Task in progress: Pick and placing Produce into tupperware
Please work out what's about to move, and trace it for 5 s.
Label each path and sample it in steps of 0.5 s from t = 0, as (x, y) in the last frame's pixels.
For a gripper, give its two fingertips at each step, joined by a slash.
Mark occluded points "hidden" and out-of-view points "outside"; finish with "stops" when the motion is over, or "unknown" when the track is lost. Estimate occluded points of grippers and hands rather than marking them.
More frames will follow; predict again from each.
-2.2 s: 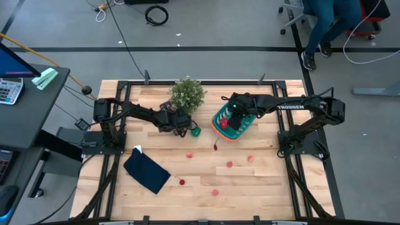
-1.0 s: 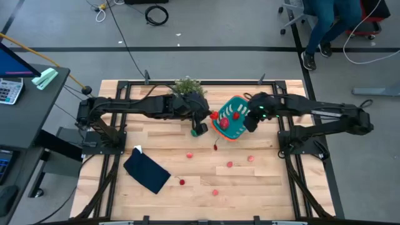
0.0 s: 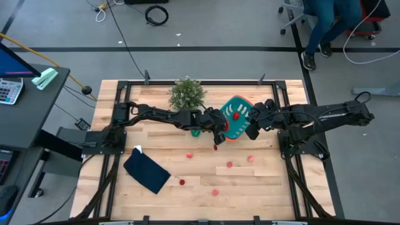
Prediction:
robot's left gripper: (225, 126)/(226, 126) (224, 125)/(225, 128) (214, 115)/(215, 120) (198, 128)/(200, 136) (194, 128)/(196, 137) (195, 119)/(197, 128) (200, 118)/(201, 127) (201, 122)/(202, 131) (203, 127)/(204, 135) (205, 128)/(206, 136) (214, 119)/(215, 128)

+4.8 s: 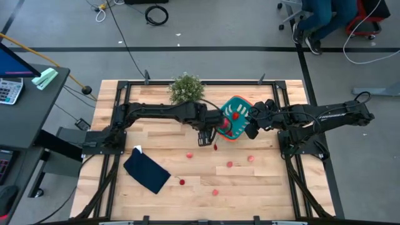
robot's left gripper: (207, 124)/(208, 133) (224, 113)/(225, 122) (230, 113)/(231, 121) (230, 115)/(230, 123) (229, 118)/(229, 126) (231, 117)/(231, 126) (217, 105)/(218, 114) (189, 104)/(192, 114) (188, 111)/(191, 121) stops
robot's right gripper: (245, 118)/(248, 114) (245, 118)/(248, 114) (246, 118)/(248, 114) (246, 118)/(248, 114) (246, 118)/(248, 114) (246, 118)/(248, 114) (246, 118)/(248, 114) (249, 142)/(250, 138) (258, 162)/(259, 158) (254, 162)/(255, 155) (251, 163)/(252, 155)

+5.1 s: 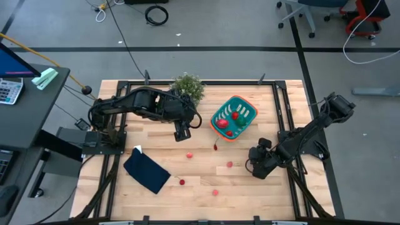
small pink fruit: hidden hidden (239, 133) hidden hidden hidden hidden hidden hidden (234, 123) (234, 123)
robot's left gripper: (188, 111)/(191, 121) (188, 111)/(191, 121) (188, 111)/(191, 121) (189, 111)/(191, 121) (189, 111)/(191, 121) (189, 112)/(191, 123) (181, 128)/(185, 137) (180, 146)/(184, 154) (187, 151)/(189, 158) (190, 149)/(193, 157) (184, 150)/(188, 157)
robot's right gripper: (250, 163)/(252, 155) (250, 161)/(252, 156) (240, 152)/(241, 149) (234, 115)/(237, 112) (229, 114)/(231, 112) (228, 119)/(231, 115) (227, 119)/(231, 114) (227, 118)/(231, 113) (226, 130)/(229, 125) stops

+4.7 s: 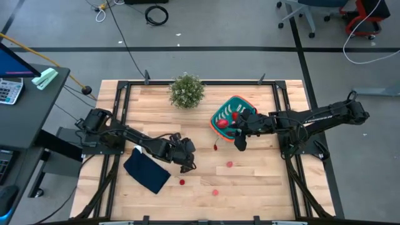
red strawberry: (235, 116) (235, 116) (235, 116) (235, 116) (235, 115) (235, 115) (229, 112) (224, 112) stops
green pepper: hidden hidden hidden hidden hidden (241, 119) (236, 117) (233, 115) stops
small pink fruit: hidden hidden hidden hidden (210, 144) (218, 124) hidden (227, 120) stops
robot's left gripper: (189, 148)/(192, 155) (187, 151)/(190, 157) (188, 151)/(190, 157) (191, 150)/(192, 153) (213, 142)/(214, 143) (221, 116)/(222, 117) (224, 121)/(224, 123) (229, 117)/(231, 125) (215, 127)/(215, 134) (210, 154)/(210, 162) (208, 146)/(208, 154)
robot's right gripper: (227, 133)/(228, 128) (227, 133)/(228, 128) (226, 133)/(228, 128) (226, 133)/(228, 128) (230, 133)/(232, 127) (242, 132)/(245, 127) (243, 132)/(245, 127) (242, 132)/(245, 127) (238, 150)/(239, 145) (234, 162)/(236, 157) (230, 165)/(232, 160)

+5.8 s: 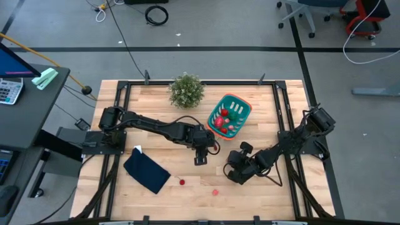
robot's left gripper: (207, 145)/(208, 151) (207, 145)/(208, 151) (211, 144)/(211, 151) (212, 144)/(212, 151) (212, 143)/(212, 150) (212, 139)/(213, 146) (213, 140)/(215, 145) (215, 142)/(217, 148) (215, 143)/(217, 148) (215, 149)/(215, 150) (216, 138)/(217, 139)
robot's right gripper: (229, 160)/(230, 158) (230, 151)/(230, 151) (234, 123)/(234, 123) (228, 123)/(229, 121) (228, 122)/(229, 119) (228, 121)/(230, 116) (227, 110)/(230, 106) (227, 116)/(230, 111) stops

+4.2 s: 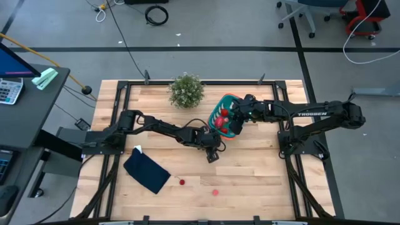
robot's left gripper: (214, 143)/(216, 148) (217, 153)/(218, 154) (213, 124)/(213, 124) (220, 115)/(220, 117) (220, 116)/(221, 122) (204, 137)/(205, 143) (187, 167)/(188, 173) (185, 180)/(187, 189) (184, 178)/(187, 186) (177, 175)/(180, 184) (176, 180)/(178, 185)
robot's right gripper: (228, 116)/(230, 111) (228, 116)/(230, 111) (233, 118)/(236, 113) (245, 121)/(248, 117) (244, 121)/(248, 117) (244, 121)/(248, 117) (244, 121)/(248, 117) (244, 127)/(247, 122) (244, 131)/(246, 126) stops

